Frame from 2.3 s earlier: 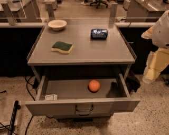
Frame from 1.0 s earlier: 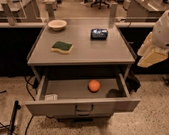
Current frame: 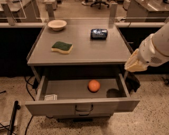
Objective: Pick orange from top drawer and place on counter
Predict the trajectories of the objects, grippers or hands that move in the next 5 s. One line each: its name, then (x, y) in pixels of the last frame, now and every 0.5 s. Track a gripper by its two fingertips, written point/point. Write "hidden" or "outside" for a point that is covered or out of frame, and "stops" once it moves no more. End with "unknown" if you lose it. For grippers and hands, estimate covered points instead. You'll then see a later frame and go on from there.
robot gripper: (126, 69)/(125, 65) (122, 72)/(121, 69) (117, 76)/(117, 73) (112, 79)/(113, 77) (108, 82)/(108, 79) (104, 82)/(105, 80) (100, 89)/(104, 76) (97, 95)/(104, 71) (94, 95)/(101, 73) (91, 96)/(98, 75) (89, 96)/(95, 77)

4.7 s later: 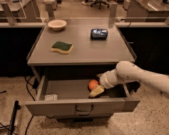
orange: (94, 86) (94, 86) (94, 86) (94, 85) (93, 82) (91, 76) (89, 74) (86, 60) (85, 49) (85, 41) (88, 38)
robot gripper: (91, 96)/(97, 76) (89, 95)/(94, 78) (90, 93)/(92, 81) (90, 91)/(92, 80) (89, 88)/(92, 76) (86, 84)/(89, 70) (85, 82)/(87, 67) (82, 69)/(84, 53) (81, 59)/(83, 43) (81, 50)/(84, 35) (84, 47)/(86, 32)

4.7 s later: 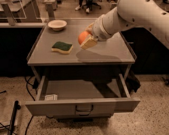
orange: (85, 39) (89, 38) (93, 38) (95, 40) (96, 41) (95, 43) (95, 44) (95, 45) (95, 45) (95, 45) (95, 44)
robot gripper: (82, 47)/(84, 32) (85, 46)/(87, 32) (88, 47)/(91, 32) (90, 47)/(95, 34) (90, 47)/(95, 35) (89, 49)/(94, 37) (89, 50)/(94, 39) (89, 51)/(94, 40) (89, 51)/(94, 40) (88, 53)/(96, 38) (87, 57)/(103, 33)

